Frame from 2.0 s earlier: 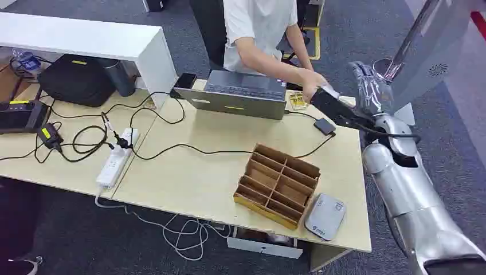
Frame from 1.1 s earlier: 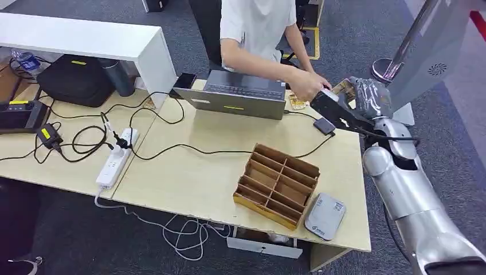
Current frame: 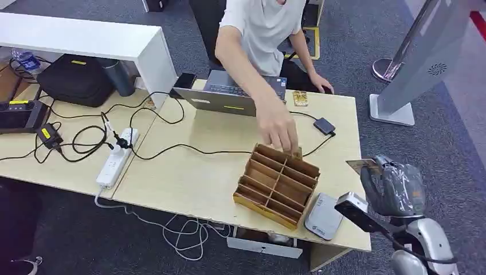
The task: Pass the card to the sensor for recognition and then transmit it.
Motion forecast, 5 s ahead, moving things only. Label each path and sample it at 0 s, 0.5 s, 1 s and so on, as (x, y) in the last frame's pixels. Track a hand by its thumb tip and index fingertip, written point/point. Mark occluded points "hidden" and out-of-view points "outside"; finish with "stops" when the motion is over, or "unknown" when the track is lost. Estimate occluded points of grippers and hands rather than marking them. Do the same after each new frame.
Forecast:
brownish printed card: (364, 166) (355, 193) (349, 186) (343, 179) (337, 172) (337, 108) (324, 95) (308, 94) (301, 98) stops
wooden desk organizer: (276, 186) (276, 186) (275, 183) (274, 179) stops
robot hand: (364, 169)/(377, 157) (356, 195)/(364, 185) (350, 188)/(358, 178) (343, 181)/(352, 170) (337, 174)/(345, 163) (335, 113)/(343, 100) (319, 123)/(328, 96) (299, 151)/(310, 107) (288, 193)/(298, 143) (269, 236)/(277, 191) (265, 241)/(266, 194)
human hand on the left: (289, 147)/(295, 153) (282, 209)/(286, 215) (282, 188)/(287, 193) (283, 168)/(288, 172) (283, 147)/(289, 150) (322, 104)/(325, 110) (322, 94)/(326, 100) (312, 92)/(319, 97) (306, 94)/(315, 99) (304, 102)/(313, 108) (304, 94)/(311, 98)
human hand on the right: (323, 92)/(333, 93) (312, 92)/(323, 94) (312, 92)/(323, 94) (312, 91)/(323, 94) (311, 91)/(323, 93) (308, 86)/(320, 92) (310, 85)/(322, 89) (313, 84)/(326, 86) (309, 81)/(323, 83) (303, 80)/(318, 78) (300, 77)/(314, 75)

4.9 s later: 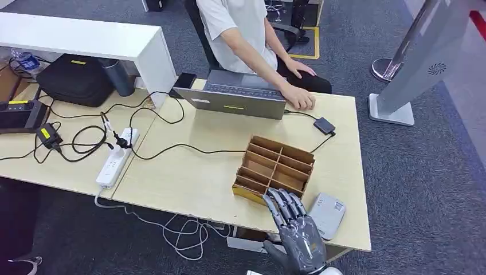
robot hand: (265, 243)/(265, 196) (267, 233)/(268, 187) (273, 230)/(277, 186) (278, 227)/(285, 184) (281, 225)/(288, 181) (277, 222)/(286, 178) (274, 219)/(282, 175) (271, 217)/(279, 172) (271, 217)/(279, 172) (276, 214)/(278, 190) (279, 206)/(280, 198)
human hand on the left: (306, 103)/(313, 107) (298, 61)/(302, 59) outside outside outside outside outside outside outside outside outside
human hand on the right: (300, 77)/(314, 75) (300, 77)/(314, 74) (299, 81)/(313, 80) (298, 85)/(312, 85) stops

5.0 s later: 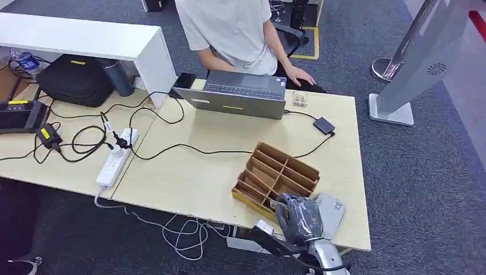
yellow printed card: (279, 204) (280, 205) (278, 203) (275, 193) (281, 156) (298, 102) (305, 86) (303, 94) (301, 98) stops
robot hand: (279, 206)/(280, 198) (280, 207)/(283, 196) (279, 205)/(280, 193) (278, 192)/(278, 178) (287, 154)/(286, 139) (303, 98)/(306, 85) (298, 92)/(311, 61) (303, 106)/(326, 57) outside outside outside
human hand on the right: (299, 85)/(313, 84) (302, 84)/(314, 84) (301, 76)/(309, 83) (296, 77)/(303, 89) (294, 81)/(301, 95) (295, 88)/(305, 96) (299, 86)/(311, 90) (304, 89)/(311, 89) (300, 93)/(307, 97) (293, 97)/(303, 106) (296, 100)/(305, 105)

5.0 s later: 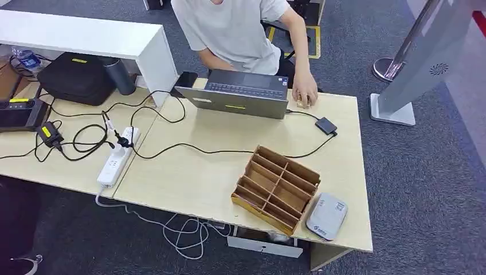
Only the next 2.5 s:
wooden desk organizer: (275, 189) (274, 189) (274, 189) (273, 188) (270, 185) (267, 182)
human hand on the right: (296, 100)/(305, 105) (291, 93)/(302, 102) (265, 116)/(279, 135) (247, 128)/(261, 151) (242, 122)/(252, 144) (238, 117)/(246, 140)

